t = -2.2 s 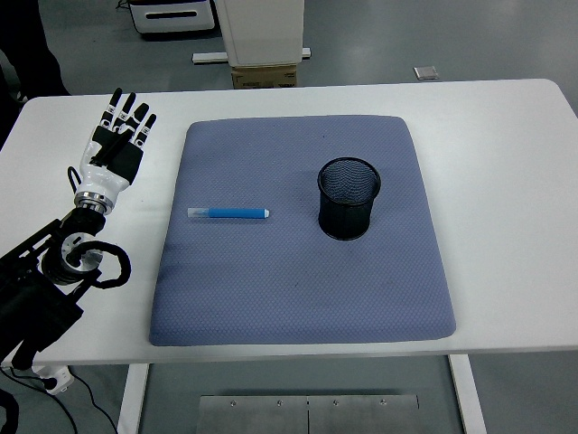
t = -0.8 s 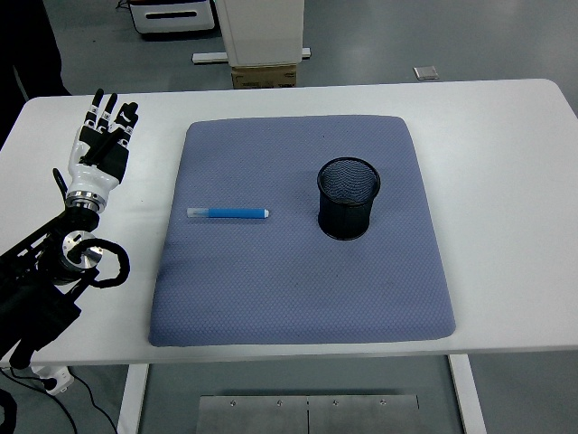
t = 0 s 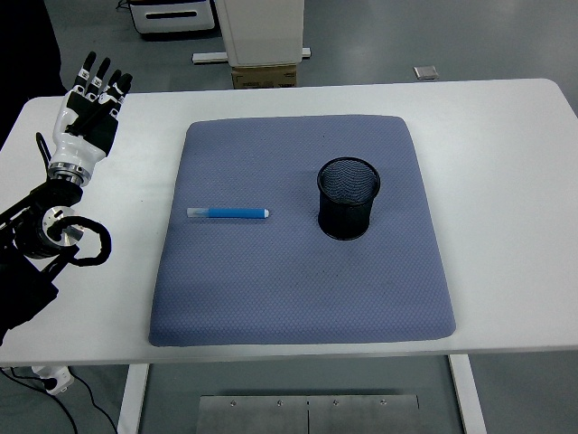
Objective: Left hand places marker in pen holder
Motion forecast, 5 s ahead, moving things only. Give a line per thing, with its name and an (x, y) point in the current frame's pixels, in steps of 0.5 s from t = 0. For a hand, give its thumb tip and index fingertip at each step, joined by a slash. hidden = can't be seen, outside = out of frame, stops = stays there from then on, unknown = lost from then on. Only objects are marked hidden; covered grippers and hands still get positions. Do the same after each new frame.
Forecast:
five-fingered robot hand: (128, 76)/(93, 53) (133, 67)/(99, 37) (174, 102)/(148, 54) (183, 115)/(170, 56) (208, 152)/(207, 89) (202, 188)/(230, 118) (215, 216)/(261, 154) (211, 243)/(266, 193) (204, 235)/(262, 191) (201, 236)/(260, 193) (204, 237)/(259, 202)

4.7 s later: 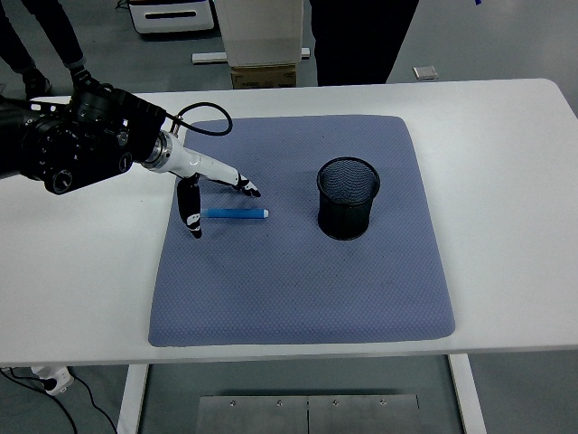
five-fingered robot hand: (199, 237)/(259, 195) (207, 238)/(258, 206) (211, 233)/(251, 209) (215, 226)/(242, 211) (219, 223)/(239, 214) (222, 222)/(239, 215) (226, 224)/(250, 217) (227, 225)/(254, 217) (230, 224)/(253, 218) (231, 225)/(249, 220) (235, 226)/(252, 221)

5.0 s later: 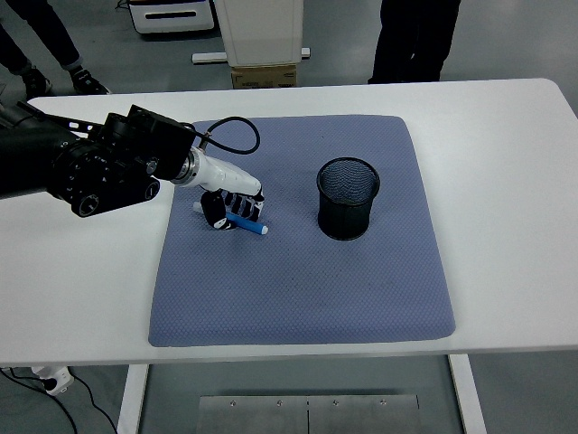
robot's left hand: (239, 227) (237, 226) (236, 222) (238, 223) (237, 221) (241, 214) (240, 216) (240, 215) (239, 215) (241, 214) (234, 222)

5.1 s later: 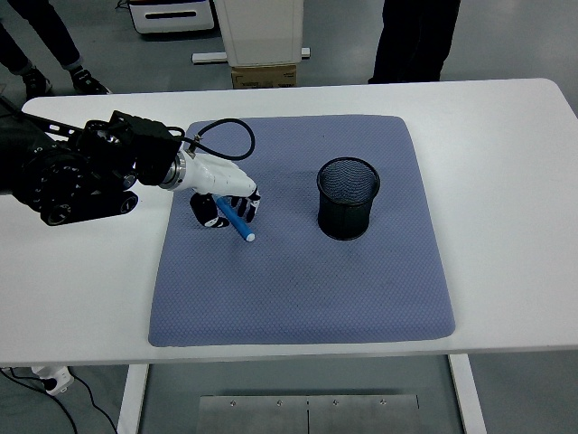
blue marker: (229, 212) (229, 212) (229, 212) (228, 213) (227, 214) (224, 218) (225, 198) (242, 165) (296, 136) (361, 124) (399, 130)
five-fingered robot hand: (228, 223)/(248, 222) (230, 218)/(250, 215) (227, 220)/(246, 217) (227, 225)/(247, 222) (227, 228)/(246, 225) (228, 230)/(241, 229) (230, 209)/(242, 208) (247, 176)/(261, 172) (300, 145)/(315, 137) (368, 132)/(383, 120) (411, 133)/(424, 118)

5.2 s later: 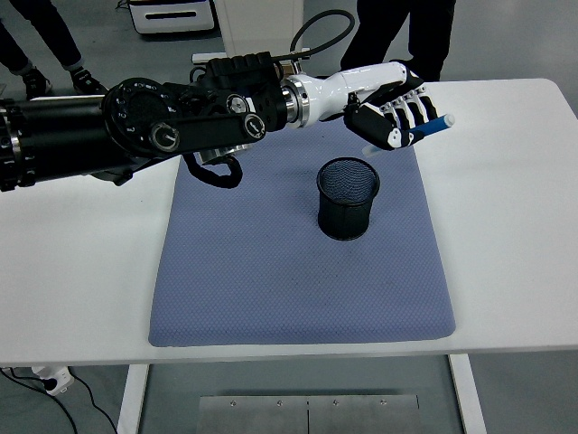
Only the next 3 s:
blue marker: (408, 136) (375, 166) (342, 194) stops
five-fingered robot hand: (422, 136)/(433, 119) (413, 147)/(429, 90) (383, 143)/(399, 50) (282, 82)/(263, 11) (199, 73)/(164, 28) (149, 96)/(113, 71) (137, 112)/(100, 90)

